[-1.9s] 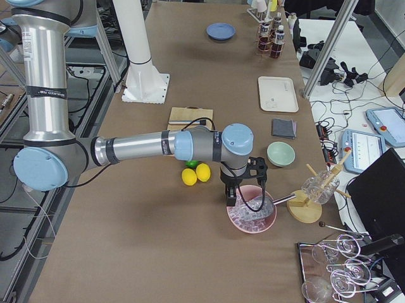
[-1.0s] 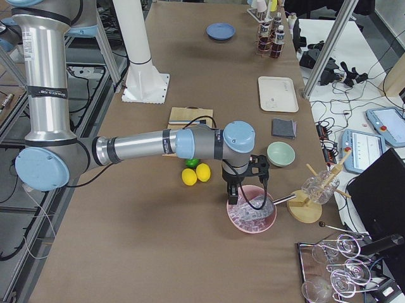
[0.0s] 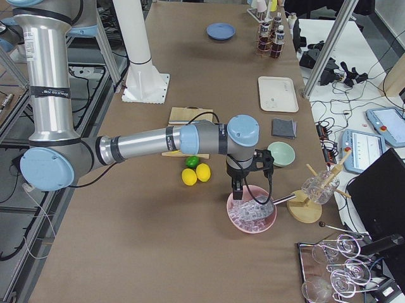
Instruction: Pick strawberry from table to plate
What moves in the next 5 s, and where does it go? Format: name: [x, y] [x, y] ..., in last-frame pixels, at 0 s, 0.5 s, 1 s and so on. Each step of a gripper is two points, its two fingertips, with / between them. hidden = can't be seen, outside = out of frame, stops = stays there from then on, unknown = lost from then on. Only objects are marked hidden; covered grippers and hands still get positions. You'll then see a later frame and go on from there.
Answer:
blue plate: [221, 31] [221, 31] [221, 31] [221, 31] [221, 31] [221, 31] [226, 32] [232, 33] [238, 35] [230, 56] [222, 77]
right gripper: [237, 199]/[237, 196] [240, 197]/[240, 193] [241, 187]/[241, 184] [243, 177]/[243, 174] [244, 171]/[244, 168] [245, 167]/[245, 164] [246, 162]/[246, 159] [247, 157]/[247, 154] [248, 151]/[248, 149] [245, 143]/[245, 140] [242, 135]/[242, 133]
left gripper: outside outside outside [231, 14]/[231, 12] [227, 18]/[227, 16] [221, 24]/[221, 22] [225, 26]/[225, 24] [231, 26]/[231, 25] [237, 28]/[237, 26] [228, 48]/[228, 46] [220, 67]/[220, 65]

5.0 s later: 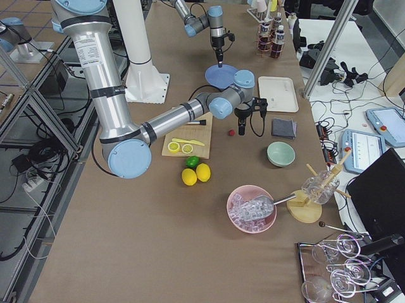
blue plate: [222, 76] [221, 80] [220, 84] stops
right gripper: [242, 135]/[242, 133] [240, 136]/[240, 133] [238, 138]/[238, 134] [236, 139]/[236, 135] [234, 139]/[234, 135] [231, 136]/[231, 133] [230, 122]/[230, 119] [229, 109]/[229, 106] [224, 95]/[224, 93] [220, 87]/[220, 85] [220, 87]/[220, 85]
left gripper: [220, 67]/[220, 65] [220, 69]/[220, 66] [221, 70]/[221, 68] [221, 71]/[221, 68] [223, 69]/[223, 67] [224, 68]/[224, 66] [233, 54]/[233, 52] [241, 40]/[241, 38] [243, 26]/[243, 24] [240, 17]/[240, 15] [239, 15]/[239, 13]

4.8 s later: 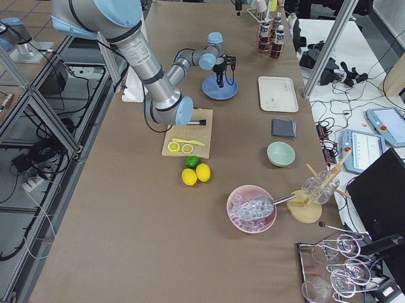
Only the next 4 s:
right gripper: [221, 87]/[221, 85] [219, 88]/[219, 85] [222, 94]/[222, 91] [231, 111]/[231, 108] [235, 135]/[235, 132] [234, 169]/[234, 166] [232, 203]/[233, 199] [232, 214]/[232, 210] [232, 215]/[232, 211]

